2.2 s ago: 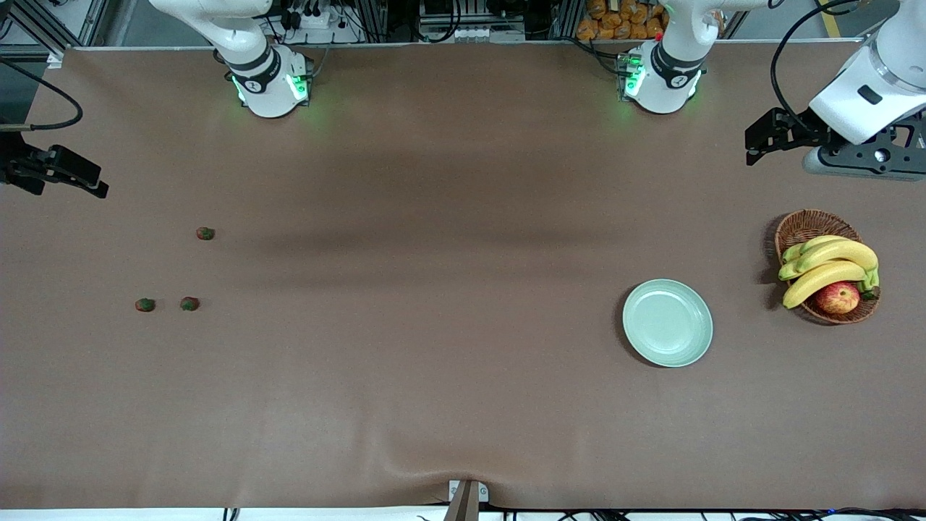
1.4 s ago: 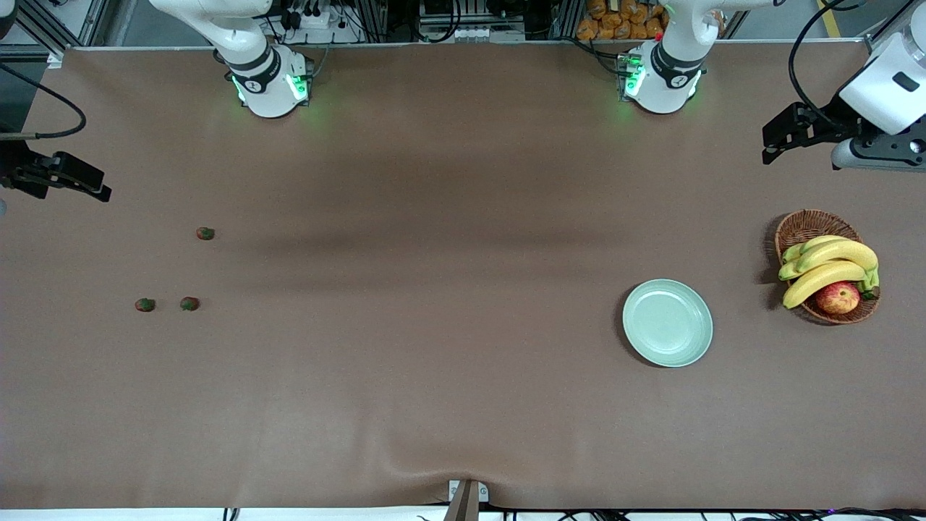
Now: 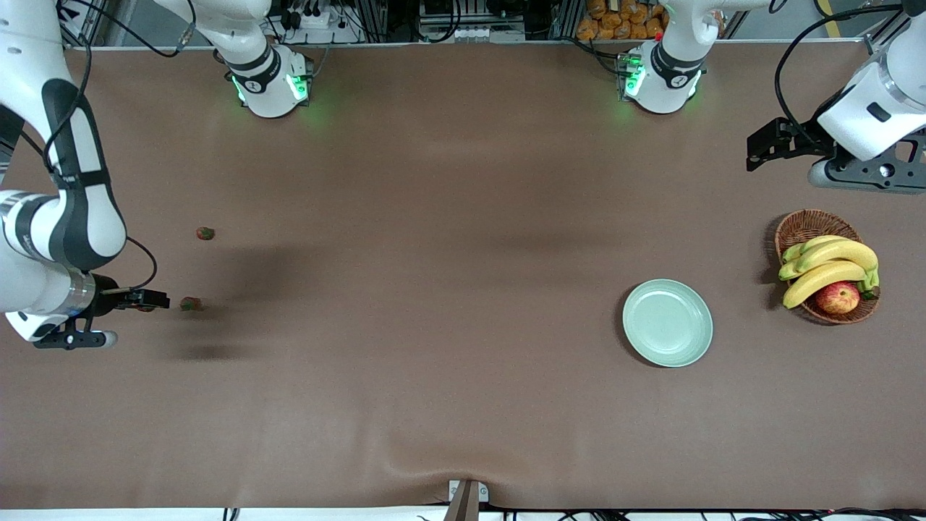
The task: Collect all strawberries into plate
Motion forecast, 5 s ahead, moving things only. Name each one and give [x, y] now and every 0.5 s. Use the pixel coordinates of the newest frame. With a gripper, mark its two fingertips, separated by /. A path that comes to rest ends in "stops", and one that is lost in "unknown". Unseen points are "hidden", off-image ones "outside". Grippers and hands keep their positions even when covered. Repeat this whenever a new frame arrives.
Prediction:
strawberry: [190, 304] [190, 304] [190, 304] [190, 304] [198, 297] [266, 289] [347, 282] hidden hidden hidden hidden
robot's right gripper: [125, 304]/[166, 303] [151, 305]/[185, 303] [169, 301]/[196, 300] [182, 300]/[194, 299] [190, 295]/[202, 294] [244, 281]/[256, 284] [339, 273]/[349, 280] [438, 264]/[447, 272] [475, 257]/[483, 265] [479, 249]/[494, 267] [442, 264]/[464, 295]

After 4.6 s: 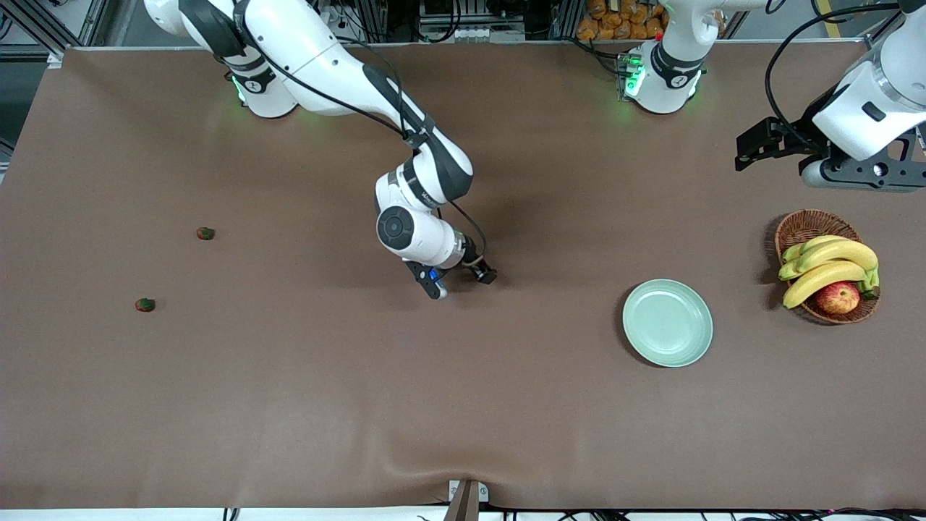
robot's left gripper: [738, 166]/[797, 170] [738, 166]/[797, 170] [738, 166]/[797, 170] [738, 166]/[797, 170] [738, 166]/[797, 170] [727, 177]/[784, 181] [650, 232]/[695, 238] [539, 255]/[583, 260] [466, 250]/[504, 251] [457, 265]/[495, 265] [466, 260]/[502, 260]
robot's right gripper: [474, 249]/[493, 272] [423, 271]/[445, 304] [301, 292]/[331, 318] [181, 299]/[221, 308] [112, 303]/[153, 302] [122, 303]/[159, 298] [123, 305]/[155, 298] [133, 305]/[155, 300] [137, 302]/[150, 299] [134, 300]/[147, 297] [141, 292]/[155, 289]

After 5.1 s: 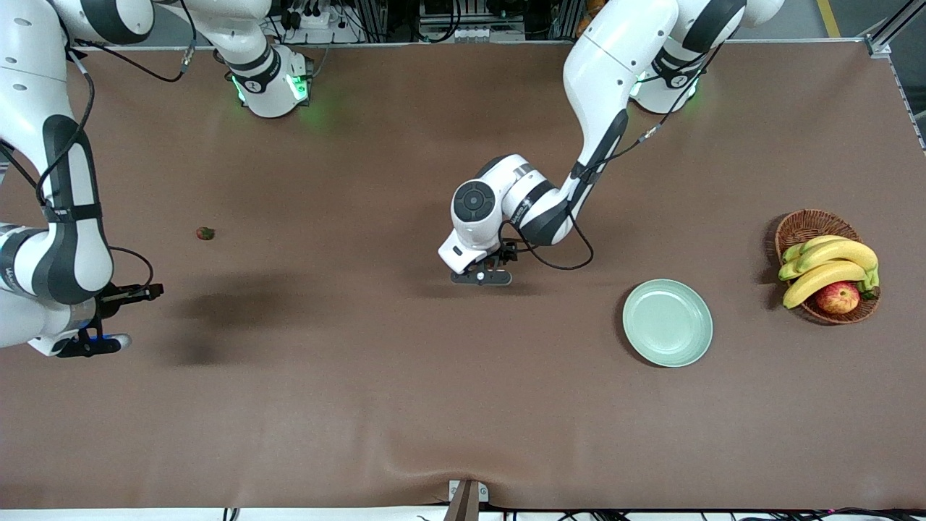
robot's left gripper: [468, 260]/[502, 261] [479, 263]/[492, 263] [497, 277]/[510, 276] [609, 301]/[623, 296] [666, 306]/[680, 302] [667, 324]/[680, 321] [653, 330]/[688, 322] [605, 324]/[644, 315] [583, 318]/[622, 308] [534, 302]/[570, 287] [479, 280]/[511, 260]
robot's right gripper: [146, 290]/[159, 288] [162, 287]/[176, 286] [193, 279]/[206, 280] [254, 269]/[266, 274] [339, 270]/[351, 278] [431, 265]/[442, 274] [470, 261]/[478, 270] [481, 255]/[491, 265] [458, 252]/[481, 280] [372, 275]/[399, 304] [230, 285]/[267, 300]

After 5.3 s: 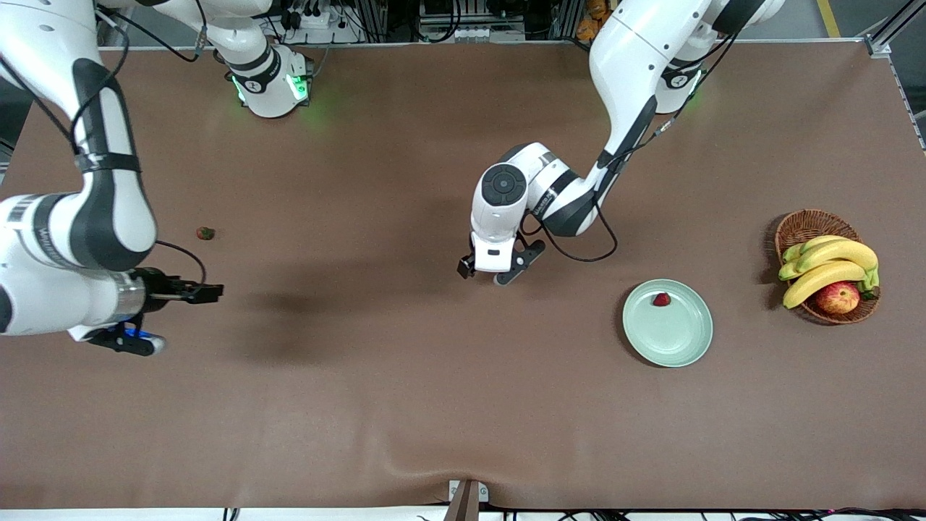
strawberry: hidden hidden hidden hidden [593, 311] [658, 325] hidden hidden hidden hidden hidden
strawberry: [205, 233] [205, 233] [205, 233] [205, 233] [205, 233] [205, 233] [226, 232] [246, 232] hidden hidden hidden
robot's left gripper: [471, 273]/[498, 249] [474, 273]/[501, 250] [480, 271]/[498, 256] [484, 271]/[493, 263] [570, 314]/[578, 303] [672, 339]/[678, 326] [688, 341]/[694, 329] [680, 354]/[697, 323] [648, 350]/[669, 319] [645, 349]/[666, 318] [637, 348]/[659, 317]
robot's right gripper: [178, 281]/[218, 289] [124, 269]/[163, 270] [163, 253]/[198, 251] [176, 235]/[202, 232] [187, 230]/[209, 227] [196, 231]/[208, 230] [212, 230]/[225, 229] [251, 226]/[264, 229] [331, 223]/[342, 230] [429, 230]/[439, 238] [474, 237]/[482, 246]

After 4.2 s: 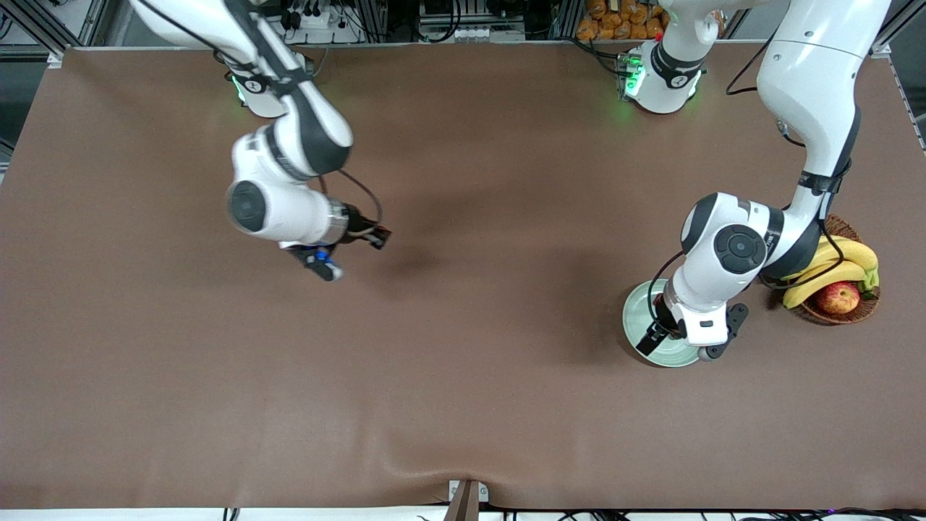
strawberry: hidden hidden hidden hidden [477, 247] [477, 247] hidden hidden hidden hidden [650, 318]
robot's left gripper: [644, 349]/[665, 318] [644, 349]/[665, 318] [632, 346]/[654, 316] [606, 337]/[631, 309] [541, 307]/[569, 282] [476, 273]/[509, 256] [456, 255]/[489, 241] [463, 252]/[495, 239] [472, 249]/[486, 244] [498, 272]/[509, 266] [626, 324]/[634, 313]
robot's right gripper: [373, 226]/[384, 234] [451, 232]/[460, 241] [475, 239]/[484, 248] [465, 236]/[487, 259] [421, 236]/[447, 266] [347, 237]/[377, 265] [271, 244]/[303, 269] [218, 244]/[256, 263] [164, 220]/[212, 223] [154, 181]/[203, 181] [111, 195]/[166, 196]

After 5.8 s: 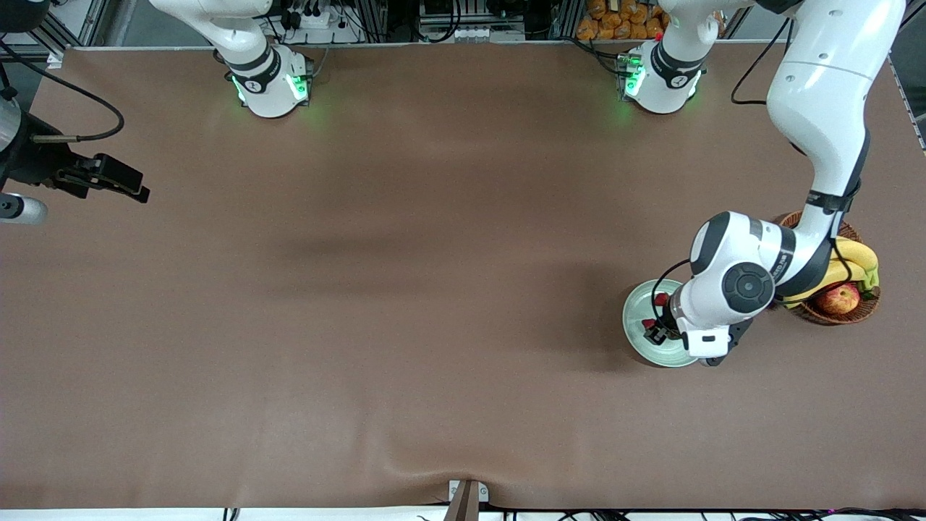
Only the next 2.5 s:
robot's left gripper: [651, 331]/[667, 311] [680, 318]/[716, 290] [716, 237]/[768, 221] [745, 182]/[805, 183] [757, 160]/[820, 162] [761, 160]/[824, 162]

